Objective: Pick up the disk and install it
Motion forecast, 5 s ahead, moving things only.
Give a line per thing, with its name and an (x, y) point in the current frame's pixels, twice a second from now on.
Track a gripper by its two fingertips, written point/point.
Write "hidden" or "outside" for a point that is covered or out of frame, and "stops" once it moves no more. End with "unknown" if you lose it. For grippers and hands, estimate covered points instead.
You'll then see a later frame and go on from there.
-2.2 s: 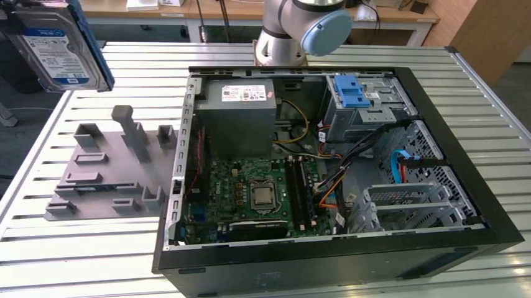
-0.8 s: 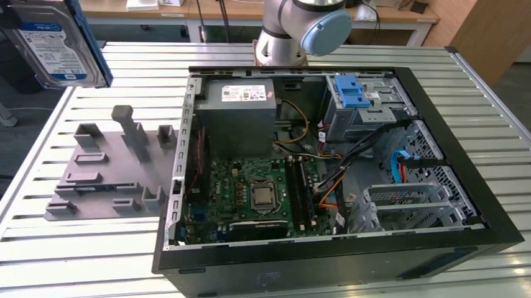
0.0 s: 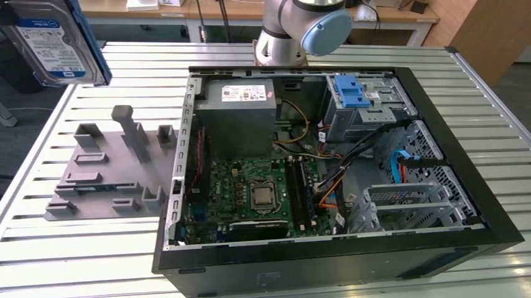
hard disk in blue caddy: (55, 41) (54, 40) (53, 39) (53, 38) (52, 37) (51, 35) (51, 33) (50, 31) (49, 30) (48, 27) (47, 26)
black robot gripper: (10, 22)/(17, 16) (9, 21)/(17, 14) (8, 20)/(16, 13) (7, 18)/(15, 12) (6, 17)/(14, 10) (5, 15)/(13, 8) (4, 12)/(12, 6) (3, 10)/(10, 4) (2, 8)/(10, 2) outside outside

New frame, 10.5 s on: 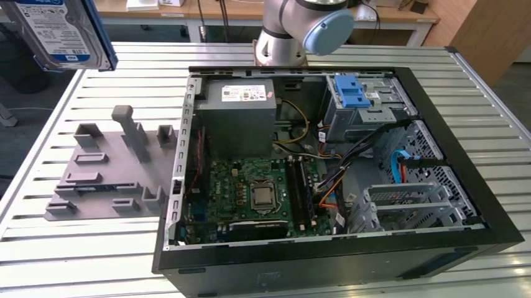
hard disk in blue caddy: (59, 25) (61, 25) (62, 25) (64, 25) (66, 25) (67, 25) (68, 25) (70, 25) stops

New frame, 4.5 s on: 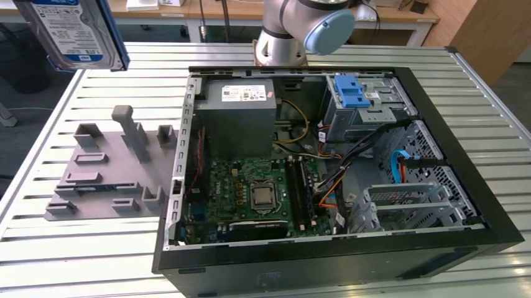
hard disk in blue caddy: (72, 25) (74, 25) (75, 25) (76, 25) (78, 26) (80, 26) (82, 27) (84, 27) (86, 27) stops

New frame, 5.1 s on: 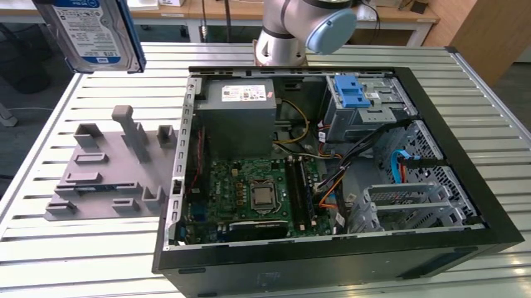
hard disk in blue caddy: (90, 27) (92, 28) (94, 28) (96, 28) (97, 28) (98, 28) (99, 29) stops

